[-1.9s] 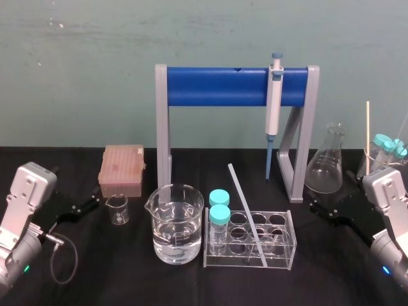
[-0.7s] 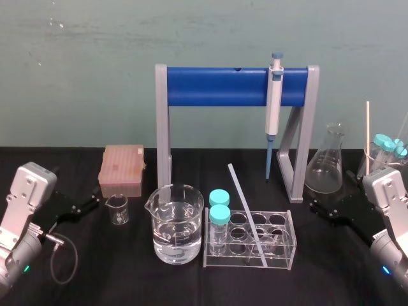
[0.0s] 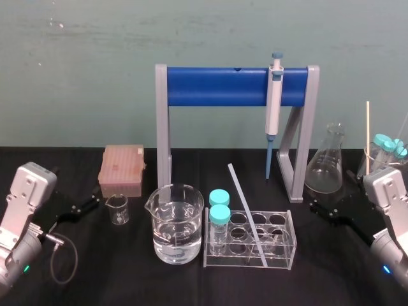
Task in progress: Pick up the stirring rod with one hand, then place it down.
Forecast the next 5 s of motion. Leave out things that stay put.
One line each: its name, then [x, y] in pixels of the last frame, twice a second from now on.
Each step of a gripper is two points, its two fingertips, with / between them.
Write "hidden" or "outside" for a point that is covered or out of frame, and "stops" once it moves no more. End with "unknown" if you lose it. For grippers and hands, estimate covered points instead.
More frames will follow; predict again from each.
white stirring rod: [248, 215] [248, 215] [248, 215] [248, 215] [248, 215] [248, 215] [249, 215] [250, 214] [249, 207] [259, 184] [276, 149]
robot's right gripper: [310, 191]/[344, 173] [276, 186]/[306, 172] [234, 190]/[261, 173] [217, 188]/[243, 171] [211, 188]/[237, 170] [211, 187]/[236, 170] [218, 183]/[230, 174] [225, 180]/[228, 178] [226, 171]/[228, 169] [240, 159]/[242, 157] [274, 94]/[277, 93]

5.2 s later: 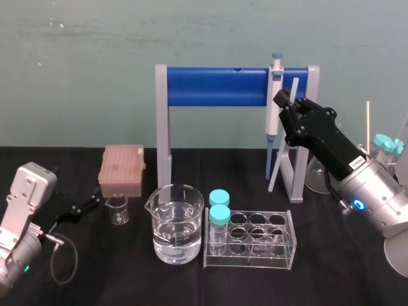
white stirring rod: [284, 135] [284, 136] [284, 139] [283, 141] [283, 142] [283, 140] [281, 140] [278, 143] [271, 161] [267, 181] [257, 186]
robot's right gripper: [278, 91]/[281, 90] [278, 95]/[281, 94] [276, 96]/[279, 95] [274, 99]/[277, 98] [274, 100]/[277, 99] [274, 99]/[277, 97] [272, 98]/[275, 97] [270, 100]/[272, 98] [257, 124]/[260, 123] [252, 142]/[254, 140] [240, 148]/[242, 146]

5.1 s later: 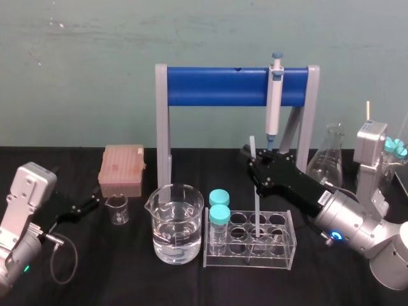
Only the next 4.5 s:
white stirring rod: [256, 187] [252, 200] [251, 209] [250, 213] [248, 215] stops
robot's right gripper: [239, 151]/[241, 149] [234, 166]/[236, 164] [232, 176]/[235, 174] [233, 176]/[235, 175] [230, 177]/[235, 172] [222, 181]/[239, 167] [224, 186]/[249, 165] [287, 170]/[320, 158] [299, 177]/[333, 168] [300, 177]/[334, 167]

